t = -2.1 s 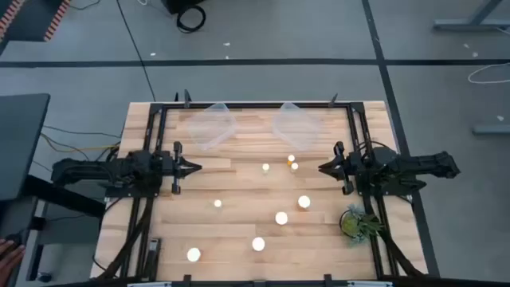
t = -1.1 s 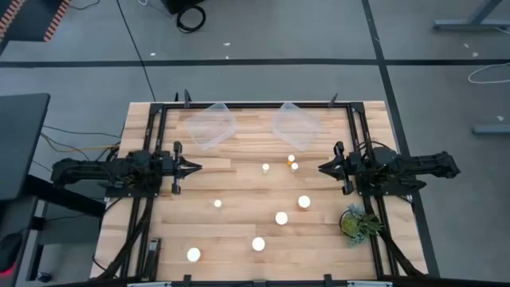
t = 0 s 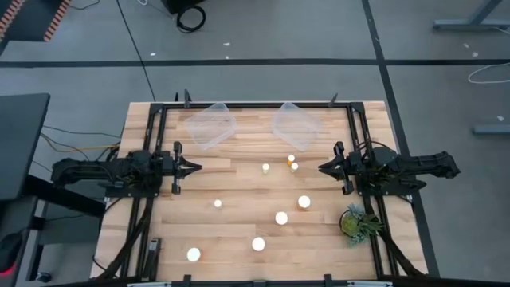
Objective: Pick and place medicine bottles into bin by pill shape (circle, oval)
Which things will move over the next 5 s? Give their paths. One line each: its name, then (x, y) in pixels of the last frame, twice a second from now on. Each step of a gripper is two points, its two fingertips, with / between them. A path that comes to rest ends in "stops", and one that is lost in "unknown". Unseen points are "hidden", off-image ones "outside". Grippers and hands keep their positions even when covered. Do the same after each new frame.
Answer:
robot's right gripper: (318, 170)/(318, 167) (318, 166)/(318, 163) (326, 158)/(325, 155) (327, 155)/(327, 152) (318, 151)/(318, 148) (302, 145)/(303, 142) (289, 147)/(290, 145) (288, 156)/(292, 151) stops

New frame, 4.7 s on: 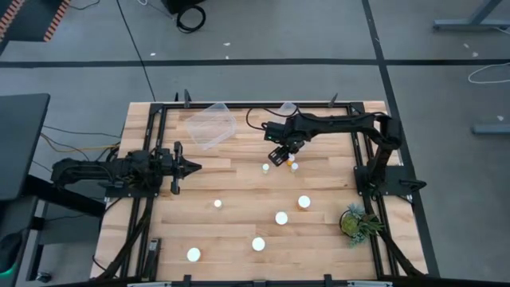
small orange pill bottle: (290, 160) (290, 160) (290, 160) hidden hidden hidden hidden hidden (307, 132) stops
robot's right gripper: (283, 157)/(290, 150) (285, 158)/(292, 152) (285, 158)/(292, 151) (288, 164)/(295, 158) (289, 163)/(294, 159) (283, 155)/(287, 151) (282, 135)/(287, 131) (299, 126)/(304, 123) (306, 134)/(311, 130) stops

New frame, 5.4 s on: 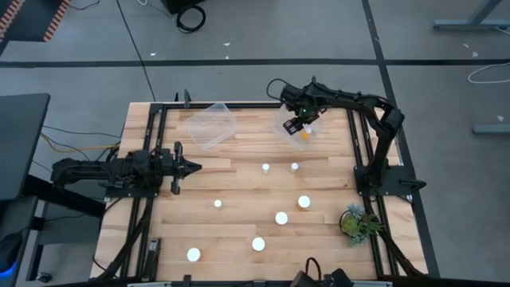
robot's right gripper: (299, 128)/(306, 123) (285, 131)/(292, 125) (281, 155)/(287, 147) (287, 169)/(294, 159) (291, 173)/(299, 163) (293, 174)/(298, 168) (291, 168)/(294, 164) (286, 153)/(290, 149) (289, 133)/(293, 129) (293, 120)/(297, 117) (295, 123)/(299, 119)

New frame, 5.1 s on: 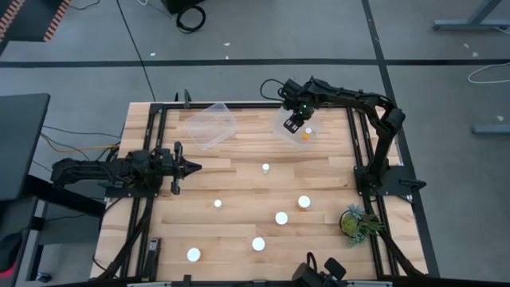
robot's right gripper: (297, 124)/(300, 120) (302, 129)/(306, 126) (302, 130)/(306, 125) (301, 129)/(306, 124) (293, 122)/(300, 116) (269, 138)/(274, 130) (254, 154)/(258, 145) (251, 161)/(253, 151) (258, 174)/(259, 161) (264, 178)/(265, 166) (264, 175)/(265, 168)

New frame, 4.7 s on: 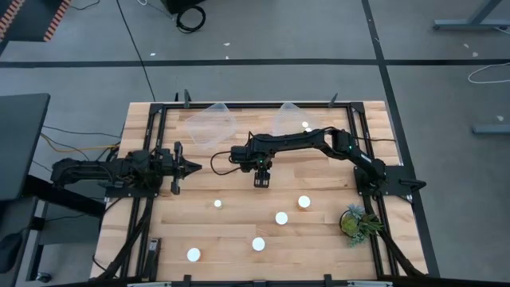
robot's right gripper: (264, 177)/(265, 167) (265, 174)/(265, 168) (266, 166)/(266, 161) (272, 149)/(273, 144) (280, 132)/(281, 126) (286, 121)/(288, 116) (286, 127)/(288, 123) (286, 126)/(289, 120) (286, 123)/(290, 115) (276, 119)/(280, 111) (262, 144)/(264, 134)

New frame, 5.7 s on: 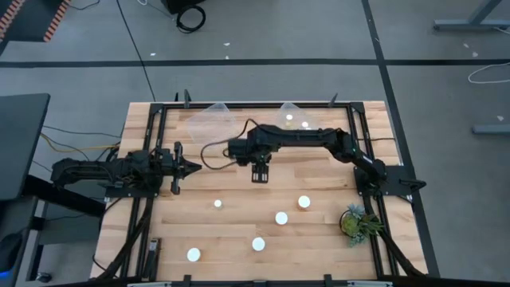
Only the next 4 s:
large white-capped pill bottle: (304, 203) (304, 203) (304, 203) hidden hidden hidden (281, 192) (276, 192) (271, 192)
robot's right gripper: (261, 170)/(262, 159) (269, 194)/(271, 183) (299, 200)/(303, 190) (318, 209)/(324, 200) (315, 206)/(320, 197) (303, 198)/(306, 191) (290, 193)/(293, 187) (276, 187)/(279, 181) (280, 198)/(282, 191)

